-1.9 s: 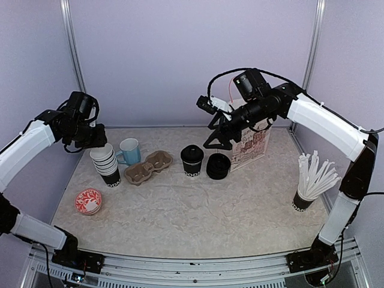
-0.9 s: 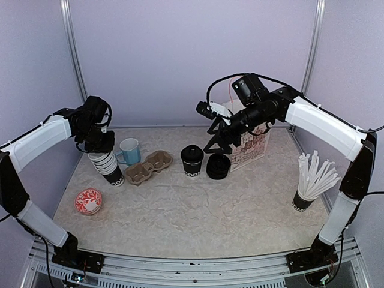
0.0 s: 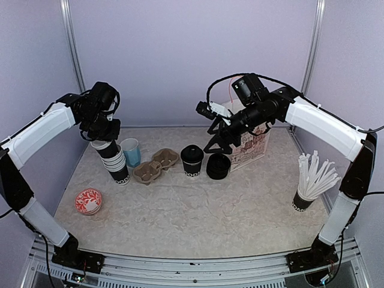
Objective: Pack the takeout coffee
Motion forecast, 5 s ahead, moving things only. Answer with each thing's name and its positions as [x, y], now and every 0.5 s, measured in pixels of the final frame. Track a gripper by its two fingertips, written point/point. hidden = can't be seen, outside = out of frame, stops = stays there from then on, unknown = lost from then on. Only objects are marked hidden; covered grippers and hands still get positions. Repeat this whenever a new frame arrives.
black paper coffee cup: [108, 149] [123, 127] [166, 180] [182, 201] [186, 205] stops
black plastic lid: [219, 162] [219, 162] [219, 162] [219, 162] [219, 162] [219, 162] [219, 162] [219, 163] [221, 162] [206, 147] [199, 132]
robot's left gripper: [112, 137]/[113, 137] [121, 109]/[122, 109] [174, 183]/[174, 184] [190, 202]/[190, 203] [191, 205]/[196, 215] [177, 175]/[185, 187] [176, 179]/[184, 190] [174, 181]/[182, 192] [173, 182]/[181, 193] [163, 158]/[180, 176] [170, 125]/[188, 150]
robot's right gripper: [206, 150]/[210, 133] [206, 150]/[210, 132] [216, 162]/[221, 146] [219, 169]/[223, 156] [221, 174]/[223, 162] [221, 172]/[222, 161] [224, 173]/[223, 164] [226, 174]/[225, 169] [226, 170]/[226, 169] [214, 166]/[214, 164] [207, 137]/[205, 135]

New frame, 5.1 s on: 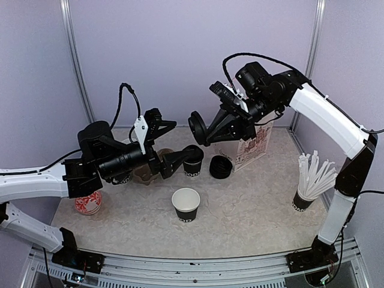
black plastic lid: [198, 128] [198, 133] [196, 138] [190, 153] [179, 185] [183, 194] [185, 194] [188, 195] stops
robot's left gripper: [176, 124]/[192, 151] [189, 126]/[203, 152] [191, 130]/[202, 151] [178, 143]/[189, 161] [165, 184]/[175, 201] [173, 187]/[182, 203] [175, 188]/[184, 204] [179, 188]/[189, 205] [186, 185]/[197, 207] [166, 170]/[181, 178] [177, 181]/[188, 184]
robot's right gripper: [208, 140]/[206, 138] [208, 147]/[206, 144] [209, 152]/[203, 146] [222, 167]/[218, 156] [211, 170]/[214, 161] [212, 169]/[214, 160] [212, 170]/[215, 160] [213, 171]/[216, 162] [213, 171]/[216, 162] [210, 185]/[212, 179] [207, 194]/[209, 192]

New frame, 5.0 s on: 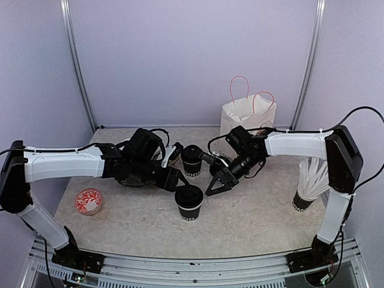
black paper coffee cup: [189, 203] [189, 203] [189, 205] [189, 206] [189, 206] [187, 206] [183, 207] stops
black plastic lid: [189, 196] [189, 196] [189, 197] [189, 199] [189, 199] [187, 199] [183, 200] [179, 202] stops
robot's left gripper: [177, 182]/[188, 185] [180, 189]/[186, 191] [180, 189]/[187, 191] [181, 192]/[190, 195] [181, 193]/[190, 196] [179, 191]/[191, 196] [175, 178]/[191, 185] [154, 190]/[166, 191] [159, 194]/[165, 192] [162, 198]/[167, 196] [163, 201]/[169, 199]
robot's right gripper: [207, 195]/[208, 193] [203, 200]/[204, 199] [201, 201]/[203, 201] [201, 202]/[203, 203] [201, 204]/[203, 204] [199, 203]/[201, 201] [199, 209]/[200, 205] [198, 224]/[197, 218] [205, 204]/[206, 200] [198, 199]/[199, 196] [196, 201]/[198, 199]

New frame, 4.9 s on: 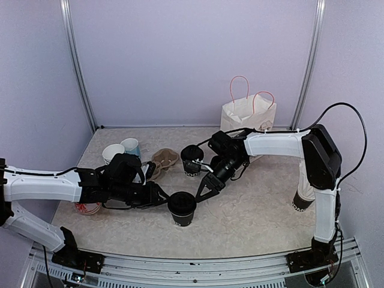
black paper coffee cup: [182, 209] [183, 209] [183, 207] [182, 209] [178, 210] [178, 210] [179, 210] [172, 215] stops
black plastic lid: [182, 203] [182, 202] [183, 200] [183, 202] [178, 203] [178, 203] [179, 201] [171, 209] stops
robot's left gripper: [163, 201]/[169, 199] [165, 202]/[171, 201] [168, 196]/[174, 196] [170, 188]/[181, 189] [173, 187]/[185, 189] [155, 181]/[166, 181] [152, 194]/[163, 193] [154, 199]/[164, 197] [154, 205]/[164, 204] [154, 199]/[161, 198] [156, 201]/[163, 200]
robot's right gripper: [196, 201]/[198, 199] [196, 202]/[198, 200] [196, 203]/[198, 202] [199, 210]/[199, 207] [194, 215]/[194, 211] [196, 214]/[197, 210] [193, 197]/[195, 193] [195, 201]/[197, 198] [193, 213]/[193, 210] [191, 214]/[192, 210] [186, 215]/[188, 212]

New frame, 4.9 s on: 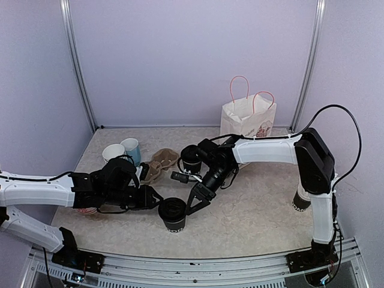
black paper coffee cup: [173, 215] [173, 215] [173, 215] [172, 212] [178, 222] [193, 236] [199, 243] [205, 240] [204, 209] [206, 176] [206, 176]
black plastic lid: [173, 209] [172, 209] [172, 208] [175, 207] [189, 219] [209, 234] [216, 242] [221, 239] [215, 203] [214, 168] [213, 168]
robot's left gripper: [156, 201]/[162, 200] [158, 201]/[163, 200] [160, 201]/[164, 201] [157, 194]/[166, 194] [160, 186]/[171, 187] [161, 213]/[177, 234] [184, 228]/[195, 254] [194, 233]/[200, 254] [190, 203]/[201, 220] [194, 178]/[207, 192] [196, 179]/[208, 192]
robot's right gripper: [187, 214]/[188, 211] [185, 214]/[187, 212] [185, 214]/[189, 211] [188, 211]/[192, 203] [191, 205]/[194, 196] [193, 204]/[197, 195] [211, 174]/[216, 167] [215, 173]/[218, 164] [231, 155]/[231, 148] [219, 162]/[214, 151] [215, 171]/[210, 158]

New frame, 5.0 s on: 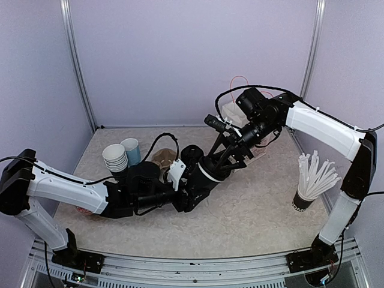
black paper coffee cup: [206, 176] [204, 179] [195, 168] [182, 172] [185, 172] stops
black plastic lid: [213, 168] [210, 171] [200, 160] [184, 164] [186, 166] stops
robot's left gripper: [196, 179]/[208, 192] [192, 179]/[208, 195] [160, 187]/[181, 201] [142, 184]/[165, 194] [140, 184]/[163, 193] [141, 187]/[164, 196] [162, 188]/[180, 198] [172, 179]/[191, 186] [173, 176]/[192, 182] [167, 180]/[188, 190] [170, 174]/[192, 184]
robot's right gripper: [215, 171]/[209, 158] [210, 173]/[207, 162] [197, 161]/[199, 150] [181, 170]/[185, 156] [181, 174]/[186, 159] [179, 174]/[185, 158] [177, 169]/[185, 151] [196, 139]/[205, 120] [221, 126]/[228, 110] [269, 91]/[279, 78] [266, 108]/[272, 96]

